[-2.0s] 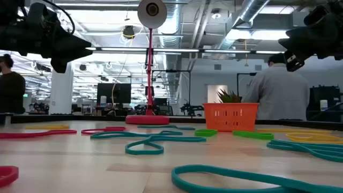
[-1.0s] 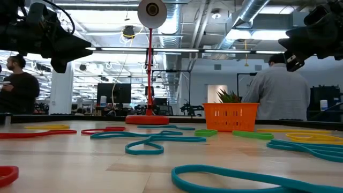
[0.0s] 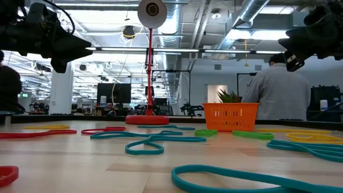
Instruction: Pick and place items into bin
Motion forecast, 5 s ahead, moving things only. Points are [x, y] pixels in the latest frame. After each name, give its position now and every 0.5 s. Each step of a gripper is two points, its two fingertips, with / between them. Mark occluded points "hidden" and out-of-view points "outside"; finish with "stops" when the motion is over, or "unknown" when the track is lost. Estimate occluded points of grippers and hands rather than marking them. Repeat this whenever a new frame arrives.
yellow rubber band: [294, 131] [294, 131] [294, 131] [294, 131] [294, 131] [294, 131] [294, 131] [294, 131] [293, 131] [291, 130] [269, 97]
robot's left gripper: [92, 53]/[91, 47] [92, 53]/[91, 47] [92, 52]/[91, 46] [92, 53]/[91, 46] [86, 58]/[82, 49] [93, 72]/[94, 66] [101, 37]/[103, 32] [115, 39]/[117, 35] [127, 33]/[129, 29] [128, 27]/[130, 22] [128, 23]/[130, 18]
robot's right gripper: [286, 36]/[280, 42] [286, 36]/[280, 42] [285, 35]/[278, 41] [277, 26]/[272, 31] [267, 36]/[266, 39] [264, 50]/[264, 53] [265, 75]/[265, 78] [284, 117]/[283, 117] [291, 135]/[290, 134] [282, 132]/[282, 132] [272, 79]/[272, 79]

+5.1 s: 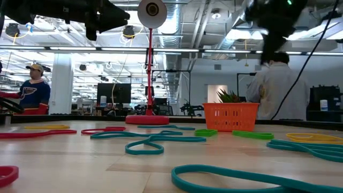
yellow rubber band: [264, 88] [243, 87] [238, 114] hidden hidden hidden hidden hidden hidden hidden hidden
yellow rubber band: [48, 127] [48, 127] [48, 127] [48, 127] [48, 127] [48, 127] [57, 124] [106, 96] [161, 30] [185, 45] [191, 48]
robot's left gripper: [128, 21]/[130, 16] [128, 23]/[131, 18] [128, 32]/[130, 28] [125, 47]/[127, 43] [69, 98]/[70, 95] [59, 119]/[57, 120] [60, 127]/[59, 128] [120, 76]/[120, 76] [168, 13]/[168, 13] [190, 27]/[190, 27] [191, 32]/[191, 32]
robot's right gripper: [258, 65]/[258, 65] [234, 66]/[234, 66] [236, 109]/[236, 108] [233, 93]/[233, 91] [234, 34]/[235, 35] [233, 36]/[234, 37] [229, 50]/[230, 50] [242, 16]/[242, 17] [232, 7]/[230, 11] [205, 34]/[205, 38] [195, 30]/[195, 34]

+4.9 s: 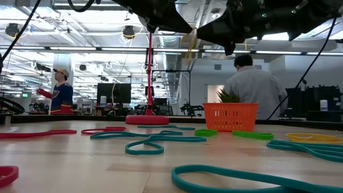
yellow rubber band: [191, 47] [192, 49] [200, 59] [224, 92] [233, 109] hidden hidden hidden hidden hidden hidden
yellow rubber band: [316, 138] [316, 138] [316, 138] [316, 138] [316, 138] [316, 138] [316, 138] [316, 138] [313, 137] [278, 82] [244, 54]
robot's left gripper: [191, 32]/[191, 32] [192, 30]/[192, 30] [192, 29]/[193, 29] [181, 44]/[184, 44] [180, 46]/[182, 46] [179, 47]/[182, 47] [173, 49]/[176, 50] [174, 48]/[177, 48] stops
robot's right gripper: [196, 32]/[196, 36] [195, 33]/[195, 36] [197, 46]/[197, 46] [222, 88]/[222, 88] [235, 99]/[235, 100] [237, 99]/[238, 101] [303, 67]/[299, 72] [322, 118]/[315, 119] [315, 147]/[309, 146] [274, 78]/[274, 78] [240, 53]/[240, 53]

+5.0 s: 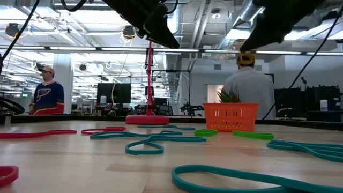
yellow rubber band: [244, 54] [228, 106] hidden hidden hidden hidden hidden hidden hidden hidden hidden
red rubber band: hidden hidden hidden hidden hidden hidden hidden hidden hidden [255, 53] [240, 83]
robot's left gripper: [175, 47]/[178, 47] [175, 47]/[178, 47] [175, 47]/[178, 48] [174, 48]/[177, 49] [174, 49]/[177, 50] [181, 46]/[183, 42] [182, 44]/[183, 40] [182, 44]/[183, 41] [182, 44]/[183, 40] [185, 40]/[187, 36] [184, 41]/[186, 37]
robot's right gripper: [240, 53]/[240, 53] [230, 107]/[230, 107] [227, 110]/[228, 110] [246, 73]/[245, 76] outside outside outside outside outside [250, 31]/[250, 31] [231, 81]/[231, 81]

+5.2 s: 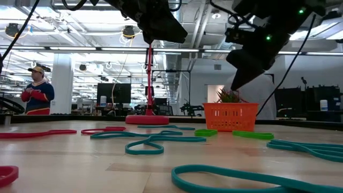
teal rubber band: [166, 127] [166, 127] [166, 127] [166, 127] [166, 127] [166, 127] [167, 127] [190, 84] hidden hidden hidden
robot's left gripper: [184, 41]/[186, 37] [184, 41]/[186, 37] [161, 39]/[160, 35] [143, 49]/[144, 47] [173, 105]/[173, 105] [168, 128]/[168, 128] [166, 131]/[166, 131] [193, 82]/[193, 82] [219, 79]/[219, 79] [222, 90]/[222, 89] [222, 90]/[224, 88]
robot's right gripper: [232, 90]/[232, 90] [231, 94]/[233, 92] [229, 38]/[230, 39] [262, 34]/[260, 37] [257, 45]/[255, 48] [259, 51]/[257, 54] stops

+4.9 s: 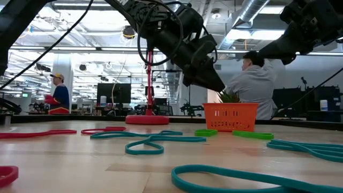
red rubber band: [103, 130] [103, 130] [103, 130] [103, 130] [103, 130] [123, 108] [161, 79] [201, 82] [228, 100] [232, 106] hidden
robot's left gripper: [222, 90]/[224, 88] [199, 77]/[201, 75] [142, 40]/[142, 39] [124, 98]/[125, 97] [114, 130]/[116, 131] [118, 128]/[118, 128] [173, 64]/[173, 64] [208, 74]/[208, 74] [231, 92]/[231, 92] [228, 94]/[231, 93] [228, 84]/[231, 81]

